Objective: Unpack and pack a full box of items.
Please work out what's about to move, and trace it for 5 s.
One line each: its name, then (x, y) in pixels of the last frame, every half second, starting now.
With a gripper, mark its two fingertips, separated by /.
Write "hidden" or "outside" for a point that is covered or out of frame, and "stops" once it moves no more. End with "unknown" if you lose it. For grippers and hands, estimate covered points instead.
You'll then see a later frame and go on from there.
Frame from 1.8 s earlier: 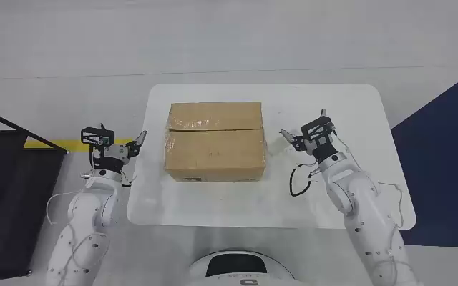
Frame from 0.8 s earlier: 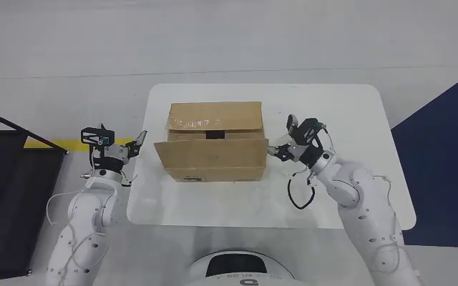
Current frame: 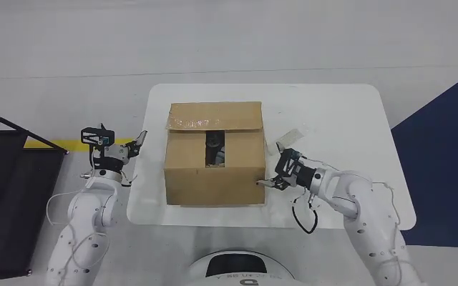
robot's left gripper: (100, 125)/(147, 132) (100, 125)/(147, 132) (100, 125)/(147, 132) (100, 125)/(147, 132) (100, 125)/(147, 132) (100, 125)/(147, 132) (100, 125)/(147, 132) (100, 125)/(147, 132) (100, 125)/(147, 132) (68, 124)/(118, 121) (52, 132)/(101, 127)
robot's right gripper: (256, 184)/(274, 145) (265, 166)/(288, 129) (245, 139)/(273, 112) (251, 120)/(286, 97) (247, 77)/(287, 59) (227, 82)/(263, 65) (229, 127)/(249, 99) (202, 145)/(221, 126) (175, 147)/(189, 133) (154, 152)/(160, 136) (130, 165)/(145, 146)

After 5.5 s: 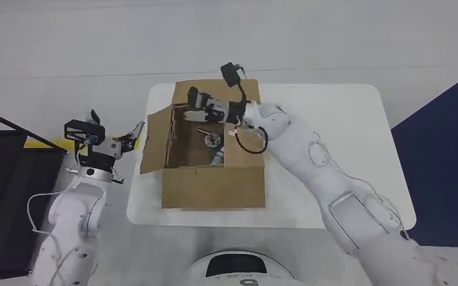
robot's left gripper: (90, 111)/(144, 124) (165, 107)/(203, 137) (192, 109)/(222, 139) (210, 101)/(246, 133) (236, 103)/(267, 136) (154, 85)/(206, 105) (77, 120)/(127, 117) (73, 129)/(119, 123) stops
robot's right gripper: (184, 118)/(185, 95) (296, 147)/(294, 122) (262, 146)/(263, 134) (270, 146)/(263, 136) (347, 156)/(326, 135) (366, 157)/(338, 115) (272, 132)/(269, 97) (239, 137)/(243, 105) (188, 145)/(215, 123) (195, 149)/(223, 130) (195, 152)/(223, 132)

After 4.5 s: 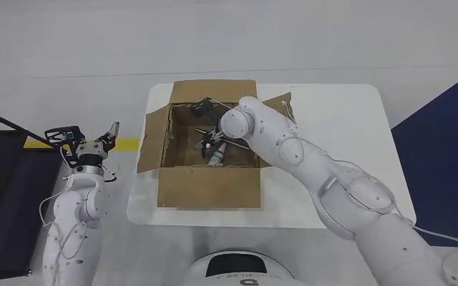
round metal part with holes: (210, 140) (210, 140) (208, 141) (189, 131) (224, 128) (276, 133) (319, 148) (329, 165) (333, 169) stops
robot's right gripper: (195, 149)/(223, 130) (195, 152)/(223, 132) (200, 144)/(212, 135) (181, 131)/(192, 123) (207, 125)/(220, 116) (282, 119)/(297, 114) (322, 145)/(331, 150) (335, 157)/(343, 166) (332, 159)/(340, 168) (332, 158)/(344, 172) (331, 145)/(352, 168)

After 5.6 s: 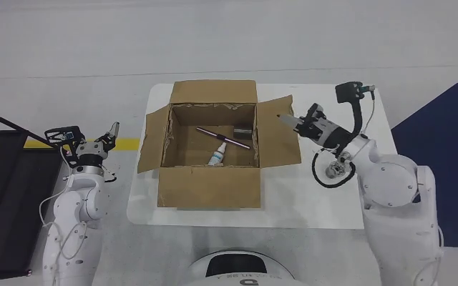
thin metal rod: (223, 138) (223, 138) (223, 138) (223, 138) (223, 138) (223, 138) (223, 138) (223, 139) (223, 139) (219, 143) (216, 146)
robot's right gripper: (278, 115)/(307, 108) (272, 116)/(301, 108) (199, 130)/(235, 109) (198, 148)/(221, 132) (206, 146)/(220, 128) (213, 143)/(223, 129) (213, 145)/(221, 132) (208, 145)/(218, 131) (217, 145)/(226, 133) (216, 146)/(225, 135) (211, 133)/(212, 133)

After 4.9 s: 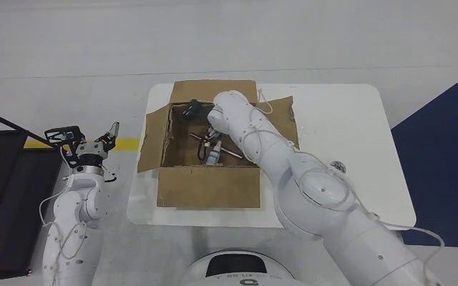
robot's right gripper: (213, 134)/(213, 134) (198, 135)/(210, 119) (207, 144)/(225, 129) (205, 147)/(220, 135) (206, 133)/(206, 133) (203, 144)/(212, 136) (196, 151)/(221, 128) (196, 151)/(221, 127) (196, 151)/(221, 127) (194, 155)/(218, 133) (199, 161)/(223, 140)

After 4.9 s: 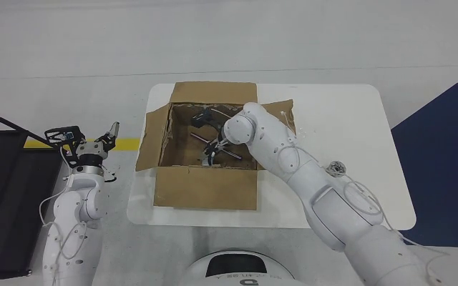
robot's right gripper: (198, 159)/(223, 138) (198, 162)/(220, 143) (201, 158)/(212, 149) (206, 144)/(207, 143) (203, 147)/(212, 139) (199, 155)/(209, 145) (199, 157)/(211, 146) (203, 156)/(209, 151) (200, 149)/(205, 144) (194, 139)/(198, 132) (198, 146)/(202, 139)

